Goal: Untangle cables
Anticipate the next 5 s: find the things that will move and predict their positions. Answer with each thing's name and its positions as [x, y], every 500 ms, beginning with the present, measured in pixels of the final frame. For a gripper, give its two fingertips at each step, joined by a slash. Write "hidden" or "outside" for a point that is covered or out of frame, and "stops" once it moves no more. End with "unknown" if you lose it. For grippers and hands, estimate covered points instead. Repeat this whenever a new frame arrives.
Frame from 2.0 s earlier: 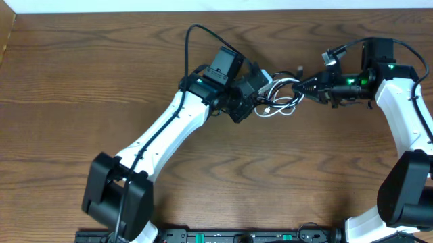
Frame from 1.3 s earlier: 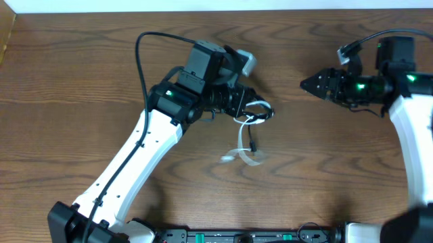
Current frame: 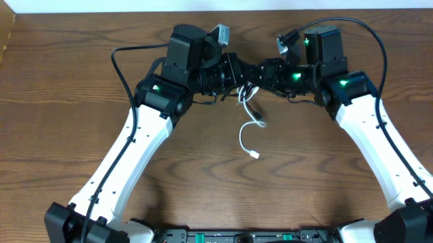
black cable: [245, 92] [246, 84] [240, 90] [239, 97] [248, 86] [249, 84] [242, 82] [255, 73] [263, 97] [245, 105] [245, 105]
white cable: [248, 114] [255, 103] [253, 109] [228, 115] [250, 105] [250, 101] [248, 101] [270, 92] [274, 114] [259, 114] [258, 113]
robot's left gripper: [256, 70]/[257, 70] [254, 69]/[255, 68] [230, 82]/[231, 82] [226, 87]/[227, 87] [248, 75]/[248, 75] [251, 64]/[251, 64] [252, 59]/[252, 59] [252, 57]/[253, 57] [215, 17]/[215, 16] [218, 53]/[218, 52] [220, 90]/[226, 89]
robot's right gripper: [244, 75]/[253, 80] [247, 76]/[247, 76] [276, 64]/[276, 64] [304, 61]/[305, 62] [273, 71]/[281, 73] [267, 84]/[281, 82] [247, 70]/[269, 62] [262, 70]/[267, 70] [284, 92]/[290, 93] [280, 93]/[284, 94] [273, 97]/[292, 102]

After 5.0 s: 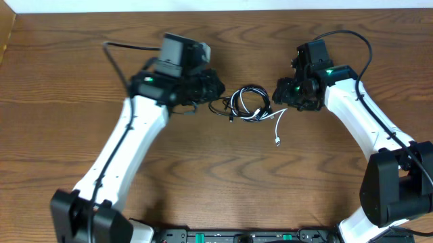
black cable: [245, 105] [245, 105] [245, 105] [247, 107] [248, 112] [253, 106] [260, 100] [262, 98] [258, 107] [256, 111] [256, 111]
white cable: [258, 113] [258, 113] [258, 113] [260, 115] [258, 122] [264, 120] [270, 116] [274, 117] [271, 125] [270, 130] [270, 130]
robot's left gripper: [220, 89]/[224, 88] [213, 107]/[234, 98] [216, 117]/[237, 108] [226, 117]/[232, 115] [234, 113]/[235, 112] [249, 89]/[250, 88] [258, 76]/[258, 76] [249, 67]/[250, 66] [196, 38]/[196, 37] [202, 58]/[203, 57] [226, 84]/[229, 83]
robot's right gripper: [273, 97]/[291, 101] [273, 99]/[294, 104] [274, 99]/[294, 104] [274, 100]/[294, 105] [269, 100]/[289, 103] [262, 98]/[282, 101] [253, 92]/[271, 95] [252, 101]/[268, 107] [265, 110]/[283, 117] [265, 109]/[284, 115] [275, 99]/[290, 104]

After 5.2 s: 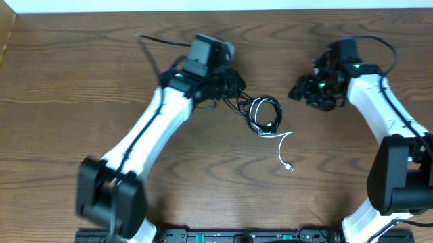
black cable: [256, 111] [256, 111] [256, 111] [259, 113] [264, 108] [270, 98] [270, 93] [274, 97] [273, 97] [269, 96] [265, 96]
white cable: [270, 130] [270, 130] [270, 130] [272, 131] [275, 127] [279, 121] [279, 116] [284, 119] [283, 115] [281, 111] [279, 108]
robot's left gripper: [238, 87]/[247, 86] [251, 102]/[267, 107] [247, 103]/[262, 108] [255, 108]/[261, 111] [255, 111]/[260, 113] [258, 101]/[259, 101] [256, 89]/[258, 89] [263, 94]/[264, 94] [266, 93]/[267, 93] [265, 92]/[266, 92] [265, 89]/[266, 90]
robot's right gripper: [290, 95]/[306, 103] [292, 100]/[310, 108] [291, 102]/[311, 110] [291, 102]/[311, 110] [291, 104]/[311, 111] [288, 99]/[305, 104] [290, 82]/[306, 83] [286, 86]/[302, 86] [289, 87]/[302, 88] [273, 86]/[286, 87] [281, 81]/[292, 82]

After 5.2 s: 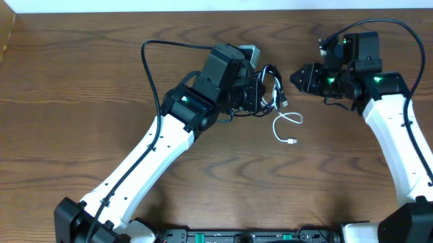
black cable: [264, 96] [264, 102] [260, 100] [254, 96] [254, 97] [252, 96] [252, 93] [253, 92] [241, 93] [237, 94] [242, 95]
white cable: [279, 107] [282, 111] [279, 109] [274, 102] [275, 104] [271, 103] [262, 109] [255, 110] [251, 108] [253, 107] [256, 104]
robot's left gripper: [264, 90]/[266, 90] [275, 92]/[277, 93] [276, 94]/[277, 95] [265, 86]/[266, 86] [266, 89]/[266, 89] [258, 91]/[259, 90] [236, 91]/[237, 91] [230, 94]/[231, 94] [236, 85]/[237, 86] [245, 81]/[246, 81] [248, 78]/[249, 78]
robot's right gripper: [291, 78]/[301, 81] [286, 81]/[298, 83] [272, 82]/[280, 80] [274, 78]/[282, 76] [254, 83]/[262, 79] [262, 81]/[262, 81] [275, 79]/[275, 79] [308, 73]/[308, 73] [295, 92]/[297, 93] [276, 90]/[292, 89] [257, 89]/[268, 88]

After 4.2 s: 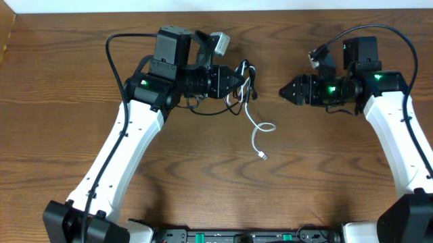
black cable: [233, 93] [239, 94] [244, 95] [255, 97] [265, 97] [259, 96] [248, 98] [234, 102] [244, 107] [244, 107] [250, 108]
white cable: [250, 108] [254, 106] [258, 103] [264, 101] [277, 100] [273, 94] [264, 93] [254, 96] [258, 103] [258, 103] [262, 102]
robot's left gripper: [243, 80]/[244, 80] [247, 78]/[248, 78] [249, 78]/[249, 78] [245, 82]/[246, 82] [234, 87]/[235, 87] [204, 86]/[205, 86] [175, 81]/[176, 81] [185, 87]/[186, 87] [218, 100]/[219, 100] stops
robot's right gripper: [280, 92]/[298, 94] [267, 88]/[282, 85] [263, 89]/[269, 89] [284, 92]/[284, 92] [311, 101]/[311, 101] [330, 103]/[330, 103] [334, 103]/[334, 103] [305, 101]/[317, 102] [276, 89]/[293, 89] [258, 98]/[267, 98] [250, 100]/[250, 100]

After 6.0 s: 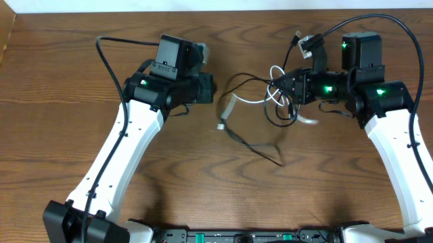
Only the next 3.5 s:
black cable: [263, 110] [269, 114] [273, 117] [277, 120] [282, 123] [283, 120] [283, 116] [283, 113]
white cable: [269, 99] [271, 102] [273, 105] [276, 109] [281, 113] [281, 109] [280, 104] [279, 101]
robot's left gripper: [210, 87]/[218, 88] [250, 94]/[261, 96] [266, 90]/[277, 90] [277, 99]/[285, 99] [282, 103]/[290, 101] [287, 101]/[294, 100] [286, 101]/[293, 99] [284, 102]/[285, 102]
robot's right gripper: [275, 82]/[275, 82] [276, 82]/[276, 82] [277, 84]/[277, 84] [279, 83]/[279, 83] [279, 83]/[279, 83] [284, 81]/[284, 81] [282, 72]/[282, 72] [305, 59]/[305, 59]

